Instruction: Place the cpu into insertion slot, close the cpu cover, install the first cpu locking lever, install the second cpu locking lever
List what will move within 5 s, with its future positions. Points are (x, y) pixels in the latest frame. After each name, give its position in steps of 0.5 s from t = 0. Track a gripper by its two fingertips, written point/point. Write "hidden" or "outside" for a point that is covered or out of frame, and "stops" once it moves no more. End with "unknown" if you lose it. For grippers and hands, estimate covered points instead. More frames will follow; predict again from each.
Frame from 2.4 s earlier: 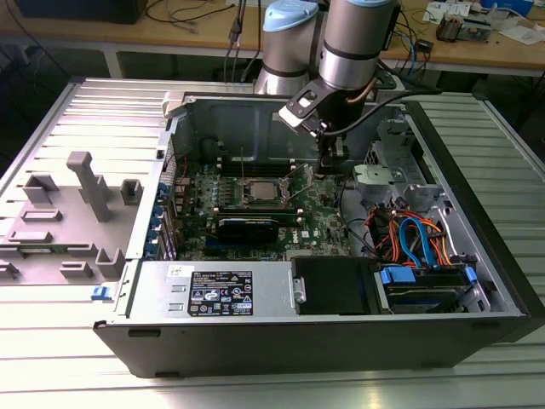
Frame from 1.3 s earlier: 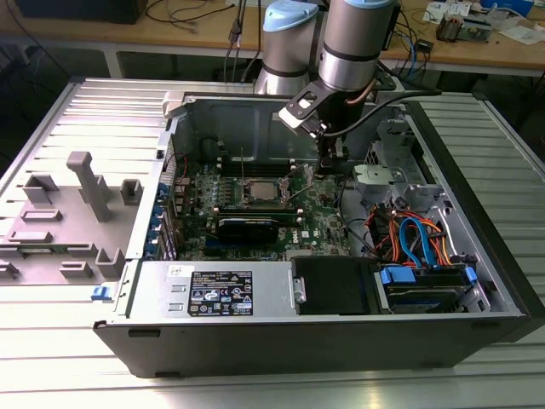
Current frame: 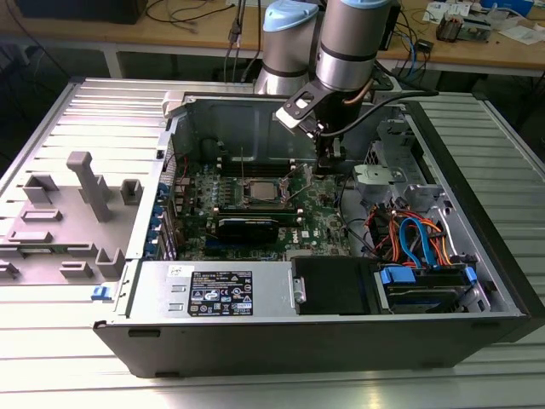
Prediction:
gripper: (318, 173)/(318, 172) (318, 173)/(318, 172) (318, 173)/(318, 172) (317, 173)/(316, 172) (313, 172)/(312, 172) (311, 172)/(311, 172) (311, 172)/(311, 172) (310, 172)/(310, 172) (308, 172)/(308, 172) stops

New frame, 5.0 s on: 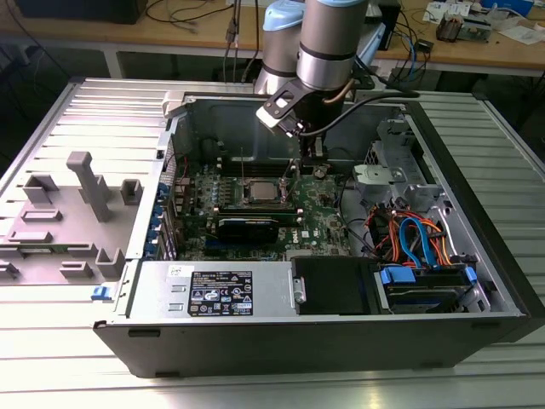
metal CPU socket cover: (290, 179) (290, 179) (289, 179) (288, 178) (287, 178) (285, 178) (285, 178) (284, 178) (284, 178) (276, 183) (266, 190)
gripper: (303, 172)/(303, 172) (302, 172)/(302, 172) (301, 172)/(301, 172) (299, 172)/(299, 172) (297, 172)/(297, 172) (295, 172)/(295, 172) (294, 172)/(294, 172) stops

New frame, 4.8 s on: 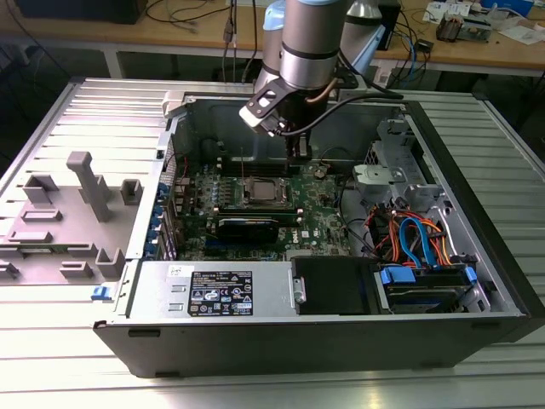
gripper: (290, 172)/(290, 172) (290, 172)/(290, 172) (290, 172)/(290, 172) (290, 172)/(290, 172) (286, 172)/(286, 172) (280, 172)/(280, 172) (277, 174)/(277, 174) (273, 174)/(273, 174) (266, 174)/(266, 174) (256, 175)/(256, 174) (252, 177)/(252, 177)

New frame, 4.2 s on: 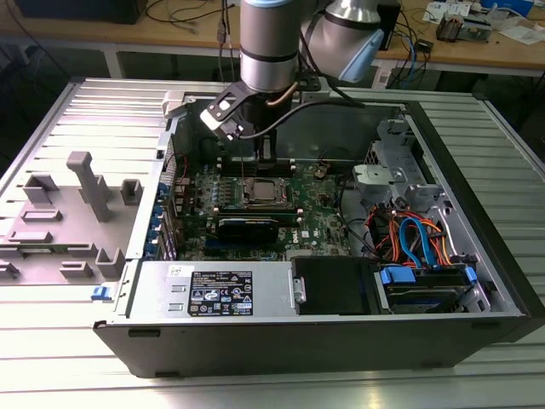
gripper: (261, 174)/(261, 174) (254, 175)/(254, 175) (252, 178)/(252, 178) (252, 178)/(252, 178) (252, 178)/(252, 178) (252, 180)/(252, 179) (251, 182)/(251, 181) (251, 182)/(251, 182) (251, 182)/(251, 182) (249, 188)/(249, 188) (249, 190)/(249, 189)

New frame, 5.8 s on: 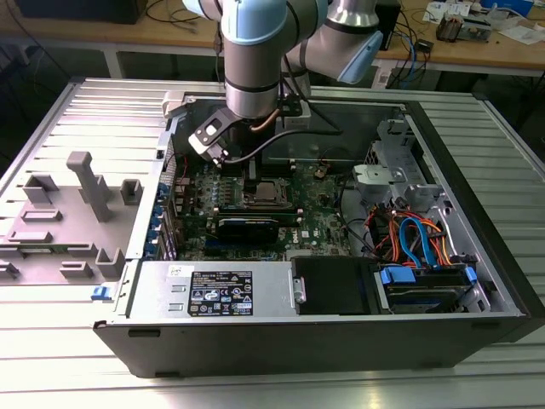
gripper: (249, 190)/(249, 190) (249, 189)/(249, 189) (257, 189)/(257, 189) (262, 189)/(262, 189) (263, 189)/(263, 189) (263, 189)/(263, 189) (263, 189)/(263, 188) (263, 186)/(263, 186) stops

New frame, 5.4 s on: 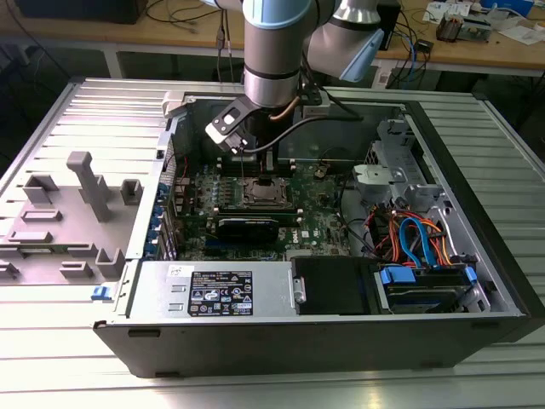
gripper: (263, 183)/(263, 183) (263, 182)/(263, 182) (263, 180)/(263, 180) (263, 178)/(263, 177) (264, 175)/(264, 175) stops

